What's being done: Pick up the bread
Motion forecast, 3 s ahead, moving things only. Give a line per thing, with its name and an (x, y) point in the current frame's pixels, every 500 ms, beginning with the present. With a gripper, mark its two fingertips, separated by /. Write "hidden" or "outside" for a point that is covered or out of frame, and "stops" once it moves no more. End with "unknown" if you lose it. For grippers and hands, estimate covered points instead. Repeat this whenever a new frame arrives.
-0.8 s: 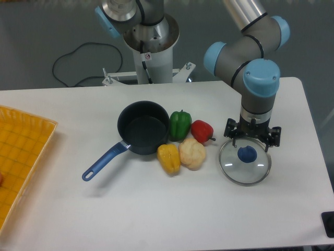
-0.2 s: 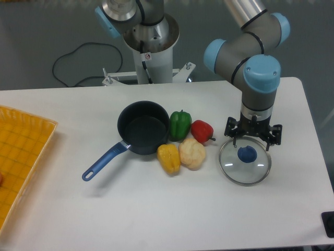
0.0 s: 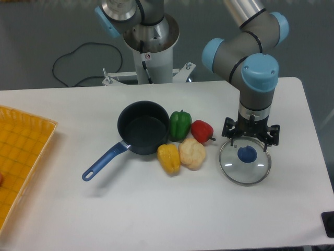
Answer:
pale round bread: (193, 154) (193, 154) (193, 154) (193, 154) (195, 158) (202, 156) (207, 155)
gripper: (265, 149)/(235, 144) (244, 156)/(215, 149) (218, 160)/(195, 147) (209, 164)/(193, 152) (202, 159)/(200, 158) (203, 158)/(203, 158) (217, 154)/(217, 154)

